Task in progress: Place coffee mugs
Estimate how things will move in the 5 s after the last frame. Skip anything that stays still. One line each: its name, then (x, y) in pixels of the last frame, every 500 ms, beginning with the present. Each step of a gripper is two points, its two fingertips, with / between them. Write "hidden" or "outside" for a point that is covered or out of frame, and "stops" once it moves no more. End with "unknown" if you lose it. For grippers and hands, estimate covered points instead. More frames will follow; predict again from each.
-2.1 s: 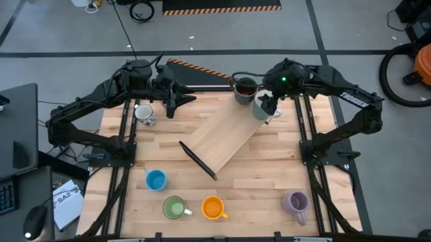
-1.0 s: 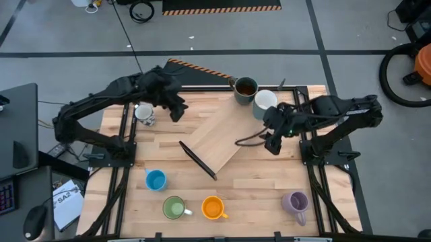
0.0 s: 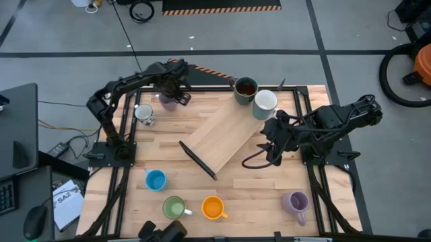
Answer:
small purple mug: (168, 101) (170, 103) (171, 104) (178, 105) (193, 107) hidden (226, 108) (234, 104) (233, 103) (229, 108) (226, 111)
robot's left gripper: (174, 99)/(179, 101) (174, 104)/(178, 106) (179, 108)/(179, 108) (184, 111)/(184, 111) (200, 111)/(200, 111) (205, 117)/(205, 118) (224, 116)/(225, 117) (235, 115)/(235, 116) (234, 109)/(234, 109) (231, 117)/(232, 118) (228, 119)/(228, 120)
robot's right gripper: (257, 146)/(260, 133) (256, 144)/(259, 131) (262, 137)/(265, 124) (265, 127)/(269, 115) (259, 132)/(263, 122) (259, 132)/(263, 121) (264, 129)/(268, 116) (268, 118)/(274, 106) stops

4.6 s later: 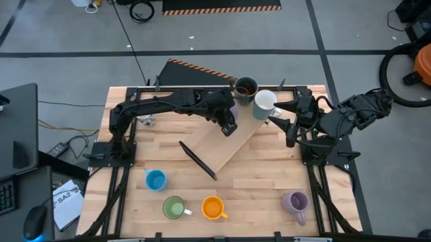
robot's left gripper: (230, 118)/(231, 119) (228, 118)/(229, 119) (227, 119)/(228, 120) (227, 119)/(228, 120) (228, 117)/(230, 119) (223, 119)/(223, 120) (219, 125)/(219, 125) (224, 123)/(225, 125) (228, 117)/(232, 122) (231, 107)/(234, 112) (235, 103)/(239, 108)

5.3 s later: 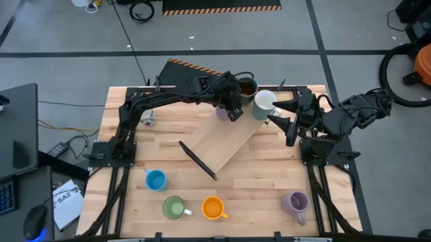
robot's left gripper: (235, 100)/(238, 105) (232, 105)/(235, 110) (230, 103)/(233, 108) (224, 105)/(226, 109) (225, 105)/(226, 107) (226, 108)/(227, 111) (230, 105)/(232, 108) (234, 100)/(236, 103) (234, 98)/(236, 101) (233, 95)/(235, 99) (234, 116)/(235, 120)
robot's right gripper: (267, 116)/(273, 104) (267, 116)/(273, 104) (267, 115)/(273, 104) (267, 116)/(272, 104) (267, 116)/(272, 104) (266, 116)/(272, 104) (263, 118)/(269, 106) (263, 118)/(269, 106) (263, 118)/(269, 106) (263, 118)/(269, 106) (269, 146)/(271, 134)

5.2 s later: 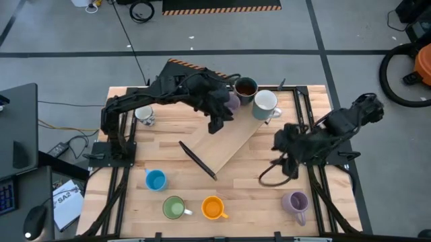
purple mug with large handle: (296, 204) (296, 204) (296, 204) (296, 204) (296, 204) (286, 189) (276, 164) (266, 141) (258, 126) (254, 120) (253, 120)
robot's left gripper: (232, 115)/(233, 119) (222, 107)/(223, 111) (215, 97)/(215, 102) (214, 104)/(214, 109) (214, 110)/(214, 115) (214, 108)/(214, 113) (212, 105)/(212, 110) (212, 102)/(213, 107) stops
robot's right gripper: (271, 163)/(272, 150) (268, 188)/(275, 178) (280, 208)/(291, 204) (284, 206)/(295, 203) (285, 204)/(291, 203) (277, 197)/(278, 196) (269, 174)/(270, 173) (257, 150)/(259, 148) (250, 133)/(251, 131) (244, 129)/(245, 128) (243, 127)/(245, 125)

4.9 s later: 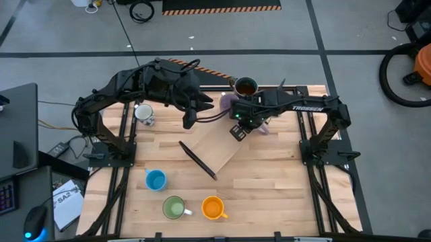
robot's left gripper: (213, 101)/(214, 106) (213, 101)/(213, 106) (213, 101)/(213, 106) (213, 101)/(213, 106) (217, 103)/(217, 108) (213, 97)/(214, 102) (191, 102)/(192, 106) (178, 104)/(179, 108) (158, 122)/(161, 125) (150, 116)/(153, 119) (148, 117)/(151, 119)
robot's right gripper: (243, 127)/(245, 126) (241, 125)/(245, 122) (241, 125)/(246, 121) (242, 124)/(248, 118) (241, 120)/(247, 114) (241, 126)/(246, 119) (229, 123)/(235, 114) (221, 122)/(225, 112) (221, 136)/(223, 124) (222, 145)/(223, 133) (223, 148)/(224, 137)

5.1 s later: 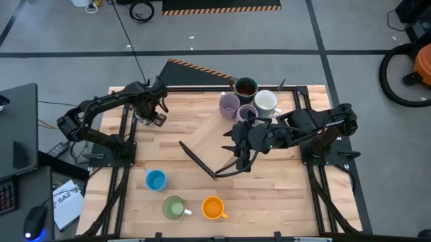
white patterned mug: (145, 115) (143, 116) (148, 114) hidden hidden hidden hidden hidden hidden hidden (211, 124)
robot's left gripper: (148, 119)/(151, 120) (149, 122)/(150, 122) (157, 119)/(158, 119) (177, 113)/(177, 113) (196, 117)/(197, 118) (208, 126)/(209, 127) (211, 126)/(211, 127) (211, 128)/(211, 129) (212, 126)/(213, 129) (213, 124)/(215, 128) (217, 123)/(219, 127)
robot's right gripper: (222, 148)/(224, 136) (218, 140)/(221, 129) (221, 136)/(224, 126) (229, 134)/(231, 124) (244, 126)/(246, 116) stops

